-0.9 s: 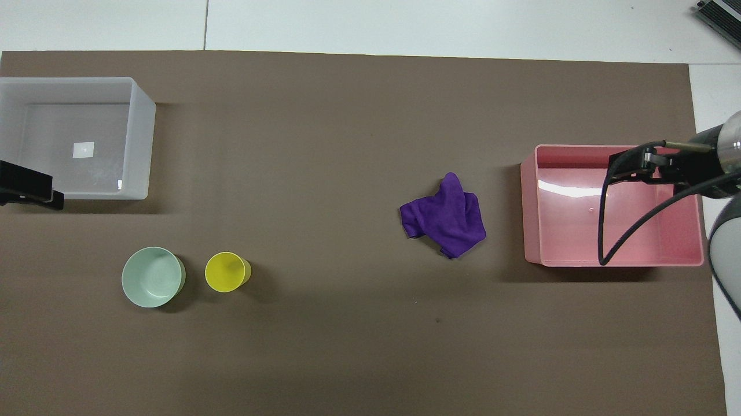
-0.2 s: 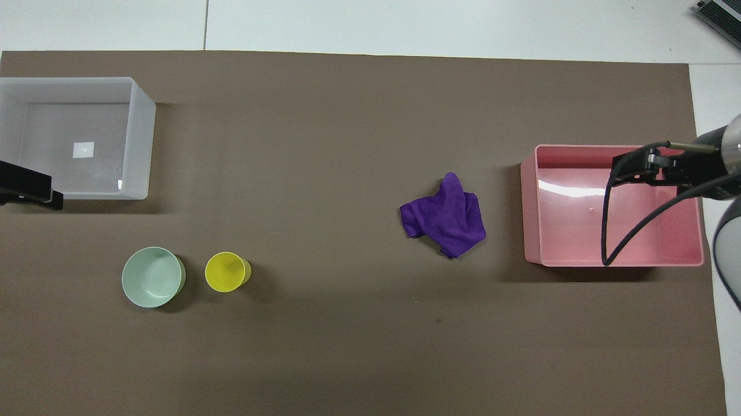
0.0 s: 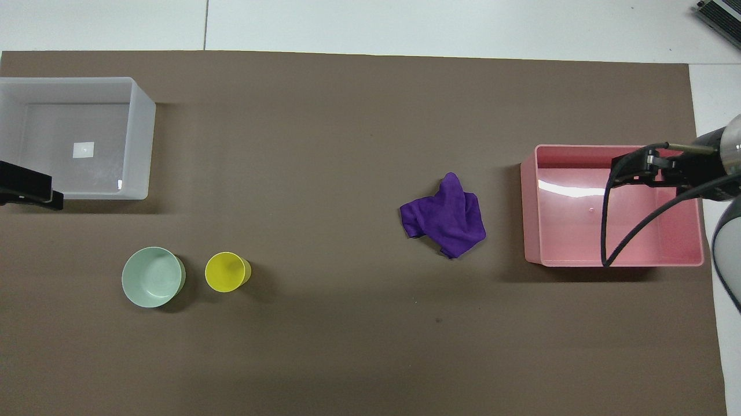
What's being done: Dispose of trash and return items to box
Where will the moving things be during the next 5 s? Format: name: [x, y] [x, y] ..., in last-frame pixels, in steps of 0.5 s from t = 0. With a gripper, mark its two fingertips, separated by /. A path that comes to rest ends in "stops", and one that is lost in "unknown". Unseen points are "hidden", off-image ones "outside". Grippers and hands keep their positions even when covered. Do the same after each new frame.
pale green bowl: [153, 277] [153, 277] [153, 277] [153, 277] [153, 277] [153, 277] [131, 264] [67, 216] [38, 164] [80, 149] [90, 147]
purple cloth: [446, 217] [446, 217] [446, 217] [446, 217] [446, 217] [447, 217] [458, 212] [509, 202] [580, 200] [611, 209] [604, 221]
robot's left gripper: [54, 202]/outside [58, 203]/outside [61, 207]/outside [87, 229]/[31, 239] [120, 265]/[77, 266] [143, 275]/[116, 275] [125, 270]/[124, 270] [15, 223]/[14, 223] [12, 146]/[10, 147] [63, 152]/[62, 152] [61, 134]/[28, 139]
robot's right gripper: [678, 192]/[615, 180] [675, 184]/[612, 173] [622, 162]/[565, 155] [531, 157]/[483, 156] [478, 180]/[436, 185] [456, 189]/[429, 194] [457, 189]/[455, 189] [531, 168]/[528, 168] [627, 167]/[625, 167] [653, 176]/[650, 175] [637, 191]/[635, 191]

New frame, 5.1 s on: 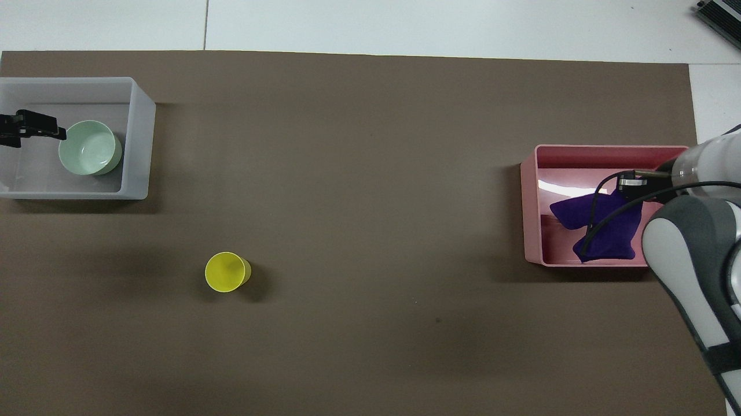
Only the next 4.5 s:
yellow cup: [228, 272] [228, 272] [228, 272] [228, 270] [172, 229] [70, 158] [54, 139] [83, 145] stops
purple cloth: [601, 224] [579, 225] stops
robot's left gripper: [61, 134]/[20, 142] [136, 197]/[90, 205] [218, 261]/[176, 264] [231, 286]/[215, 288] [181, 244]/[180, 245] [15, 162]/[13, 163] [49, 143]/[47, 143] [74, 147]/[61, 151] [61, 127]/[15, 136] [91, 145]/[30, 149]
robot's right gripper: [632, 195]/[627, 194] [647, 192]/[608, 186] [683, 189]/[621, 181] [682, 200]/[618, 192] [681, 207]/[617, 199] stops

